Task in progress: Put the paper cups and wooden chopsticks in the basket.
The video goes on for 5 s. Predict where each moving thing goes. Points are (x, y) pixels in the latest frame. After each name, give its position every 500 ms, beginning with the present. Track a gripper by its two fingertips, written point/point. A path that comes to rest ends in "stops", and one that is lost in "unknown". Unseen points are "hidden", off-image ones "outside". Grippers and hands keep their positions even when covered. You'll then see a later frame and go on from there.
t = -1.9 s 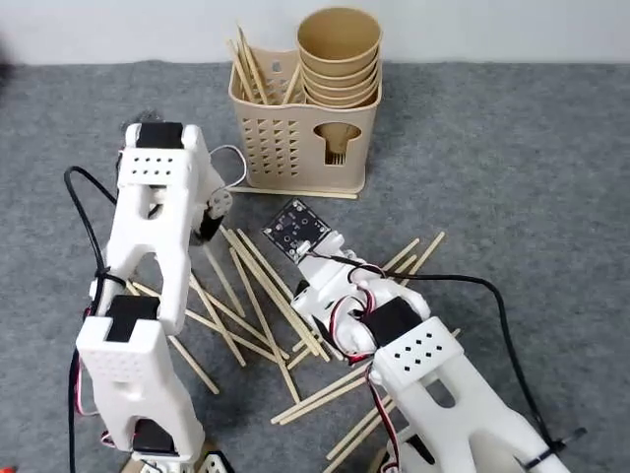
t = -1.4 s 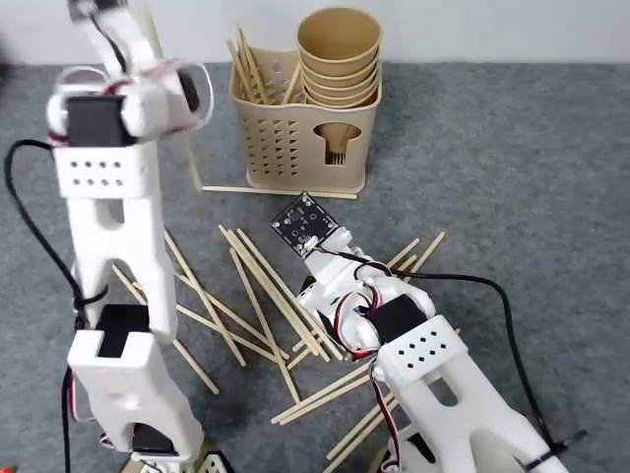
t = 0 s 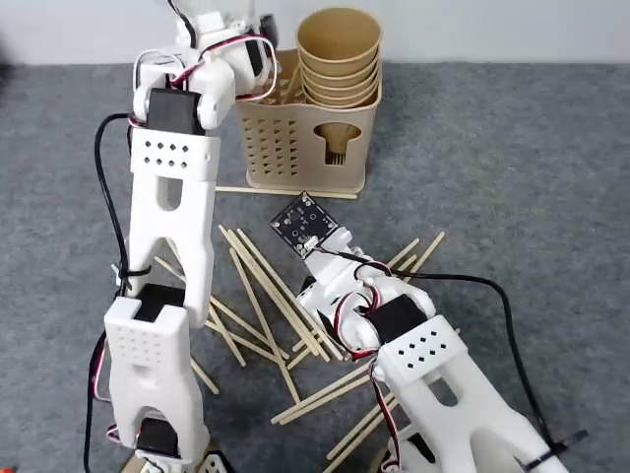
wooden chopstick: (203, 297) (203, 297) (203, 297) (203, 297) (206, 295) (207, 295) (204, 297) (204, 298) (216, 208) (230, 96) (250, 57)
left gripper: (241, 25)/(268, 16) (133, 65)/(165, 55) (157, 239)/(186, 228) (160, 301)/(182, 286) (188, 296)/(206, 283) (195, 298)/(213, 284) (195, 312)/(214, 298) (198, 304)/(208, 296) (208, 198)/(217, 192) (220, 69)/(229, 64) (238, 14)/(248, 10)

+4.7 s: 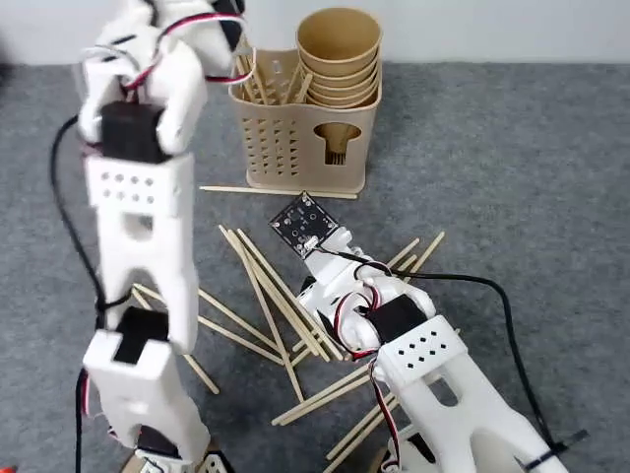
wooden chopstick: (236, 51) (259, 61) (260, 82) (261, 99) stops
wooden chopstick: (269, 290) (269, 290) (269, 290) (269, 290) (269, 290) (268, 289) (267, 288) (266, 287) (261, 286) (242, 275) hidden
wooden chopstick: (279, 295) (279, 295) (279, 295) (279, 295) (279, 295) (277, 294) (271, 290) (264, 287) (254, 285) (232, 271) (209, 235)
wooden chopstick: (289, 294) (289, 294) (289, 294) (289, 294) (289, 294) (288, 293) (279, 290) (270, 288) (260, 284) (239, 273) (214, 236)
left gripper: (224, 18)/(234, 13) (247, 12)/(257, 8) (216, 16)/(247, 6) (157, 35)/(206, 19) (20, 128)/(78, 108) (40, 267)/(94, 233) (40, 284)/(98, 243) (41, 301)/(102, 252) (34, 310)/(93, 257) stops
right gripper: (299, 295)/(308, 282) (299, 295)/(308, 282) (297, 290)/(306, 275) (289, 284)/(301, 267) (262, 281)/(285, 260) (256, 305)/(282, 283) (257, 298)/(275, 282) (258, 292)/(268, 282) (252, 290)/(261, 280) (232, 279)/(241, 268) (207, 240)/(215, 231)

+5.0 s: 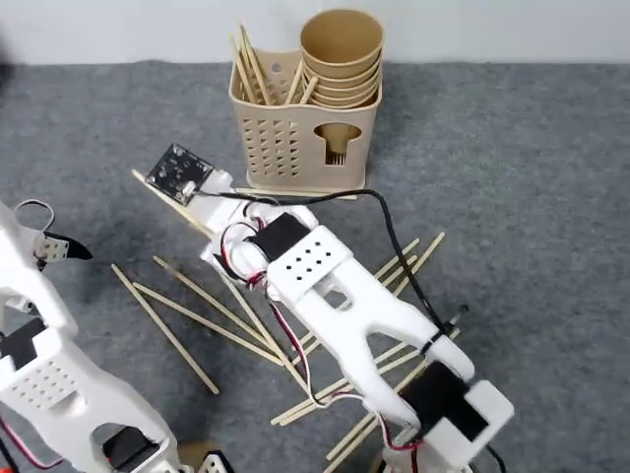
wooden chopstick: (209, 235) (174, 188) (140, 142) (179, 82) (243, 41) (263, 40) (270, 45) hidden hidden (264, 128) (264, 128)
wooden chopstick: (214, 236) (178, 187) (143, 139) (182, 80) (247, 40) (268, 40) (274, 45) hidden hidden (287, 122) (287, 122)
left gripper: (34, 310)/(93, 257) (37, 313)/(98, 265) (40, 316)/(104, 273) stops
right gripper: (207, 240)/(215, 231) (159, 187)/(168, 175) (112, 134)/(121, 119) (151, 70)/(162, 57) (223, 23)/(237, 14) (250, 17)/(267, 11) (260, 21)/(278, 19) (262, 27)/(279, 24) (239, 35)/(256, 30) (212, 177)/(230, 165) (215, 307)/(235, 285)

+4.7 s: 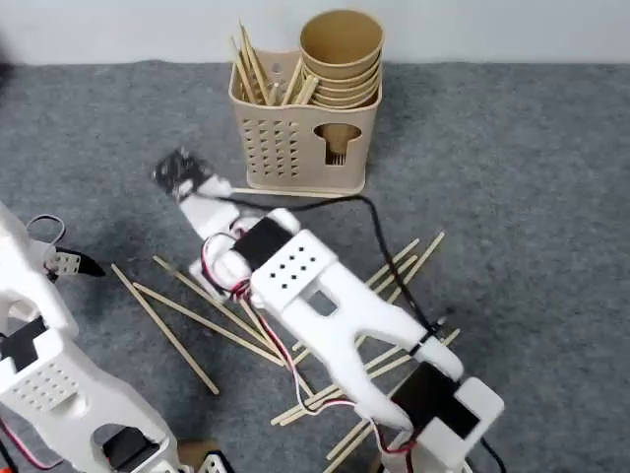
wooden chopstick: (209, 324) (209, 324) (209, 324) (208, 321) (191, 281) (174, 240) (157, 200) (176, 136) (233, 60) (252, 44) (256, 47)
wooden chopstick: (220, 307) (220, 307) (220, 307) (220, 307) (201, 271) (182, 234) (163, 197) (181, 133) (236, 60) (256, 44) (260, 47)
wooden chopstick: (262, 326) (262, 326) (262, 326) (262, 326) (261, 320) (259, 314) (258, 308) (250, 322) stops
right gripper: (205, 268)/(222, 251) (222, 333)/(244, 307) (232, 341)/(258, 311) (239, 343)/(262, 316) (225, 314)/(244, 292) (210, 285)/(226, 268) (196, 256)/(209, 244) (176, 154)/(194, 142) (221, 44)/(239, 39) (243, 22)/(259, 19) (247, 24)/(263, 21)

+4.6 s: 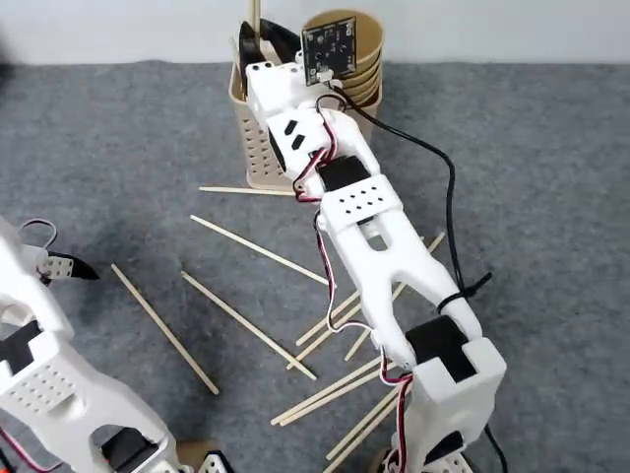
wooden chopstick: (254, 44) (257, 47) (260, 50) (262, 61) hidden hidden hidden (260, 123) stops
wooden chopstick: (258, 44) (261, 47) (264, 50) (265, 61) hidden hidden hidden (269, 123) stops
left gripper: (35, 321)/(98, 278) (35, 321)/(98, 278) (35, 321)/(98, 278) (35, 321)/(98, 278) (35, 321)/(98, 278) (30, 291)/(85, 245) (49, 249)/(100, 194) (85, 290)/(136, 237) (120, 333)/(170, 289) (152, 345)/(202, 310) (160, 348)/(211, 313)
right gripper: (245, 22)/(261, 19) (248, 25)/(264, 22) (251, 28)/(267, 24) (252, 19)/(269, 14) (248, 19)/(265, 15) (214, 56)/(230, 52) (219, 111)/(237, 104) (228, 195)/(244, 185) (242, 248)/(255, 237) (254, 275)/(264, 264) (253, 273)/(262, 261)

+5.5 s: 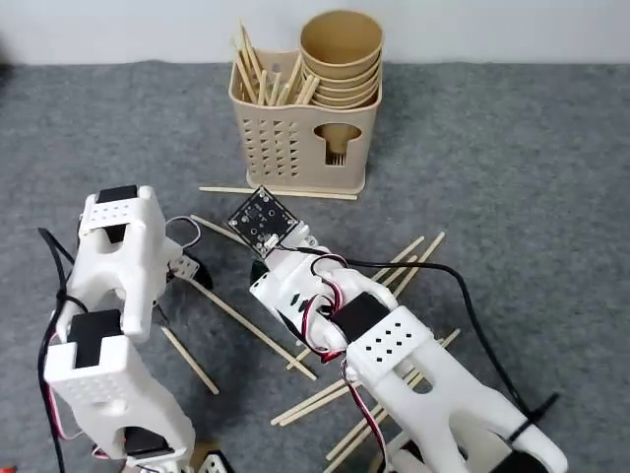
wooden chopstick: (163, 329) (163, 329) (163, 331) (162, 332) (160, 334) (160, 333) (160, 333) (160, 333) (155, 317) (147, 291) (120, 189)
wooden chopstick: (248, 325) (248, 325) (244, 333) (239, 340) (223, 356) (224, 351) stops
left gripper: (167, 324)/(212, 289) (174, 326)/(218, 287) (169, 339)/(217, 305) (168, 337)/(206, 312) (161, 319)/(170, 315) (157, 318)/(182, 307) (155, 348)/(202, 322) (145, 349)/(182, 315) (139, 328)/(165, 301) (135, 292)/(148, 281) (113, 188)/(121, 182)

